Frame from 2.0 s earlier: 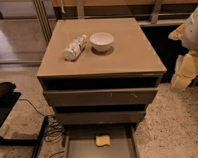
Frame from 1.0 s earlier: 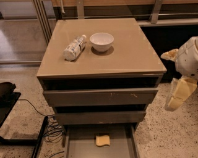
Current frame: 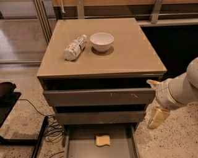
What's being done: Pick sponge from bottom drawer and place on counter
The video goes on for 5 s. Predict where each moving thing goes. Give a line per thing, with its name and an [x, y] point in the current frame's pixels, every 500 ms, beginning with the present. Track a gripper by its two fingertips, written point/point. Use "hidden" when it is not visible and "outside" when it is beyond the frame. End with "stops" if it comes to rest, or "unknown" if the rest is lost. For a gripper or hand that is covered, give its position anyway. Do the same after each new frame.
robot gripper: [147, 81]/[150, 128] [143, 87]/[147, 133] [131, 105]/[139, 149] [125, 116]/[132, 156] [122, 118]/[126, 155] [120, 120]/[123, 156] [119, 122]/[121, 156] [122, 123]/[122, 154] [122, 125]/[122, 155] [120, 127]/[121, 157] [117, 128]/[118, 156]

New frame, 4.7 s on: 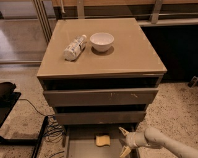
yellow sponge: [103, 140] [103, 140] [103, 140] [103, 140] [103, 140] [103, 140] [102, 141] [101, 142] [101, 143] [104, 143] [111, 146]
robot gripper: [119, 128]/[121, 157] [116, 128]/[116, 156] [112, 128]/[112, 155] [110, 129]/[109, 154] [109, 130]/[107, 155] [108, 131]/[104, 154] [106, 134]/[104, 150] [105, 137]/[104, 147] [105, 137]/[104, 147] [108, 138]/[106, 148] [116, 139]/[114, 150]

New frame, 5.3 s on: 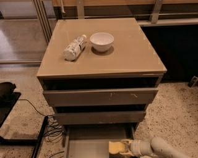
yellow sponge: [117, 148] [118, 143] [120, 137] [123, 132] [127, 128] [129, 116] [133, 102] [135, 92] [134, 86] [140, 67] [137, 56]
robot gripper: [121, 141]/[120, 153] [123, 136]/[121, 149] [124, 129]/[123, 142] [127, 123]/[126, 138] [131, 119]/[130, 135] [134, 106]/[133, 123] [139, 92]/[137, 109] [141, 81]/[139, 99] [140, 75]/[138, 94] [145, 55]/[145, 74] [141, 44]/[142, 62]

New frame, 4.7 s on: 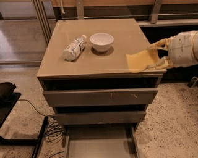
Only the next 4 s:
yellow sponge: [143, 61] [134, 54] [121, 51] [111, 51] [117, 53] [125, 53] [127, 53] [126, 52] [126, 50]
robot gripper: [147, 48]/[147, 68] [138, 41]/[139, 59] [125, 40]/[126, 55] [116, 42]/[116, 55] [121, 42]/[122, 56] [128, 42]/[130, 56] [130, 42]/[132, 56] [130, 41]/[132, 55] [130, 39]/[133, 54]

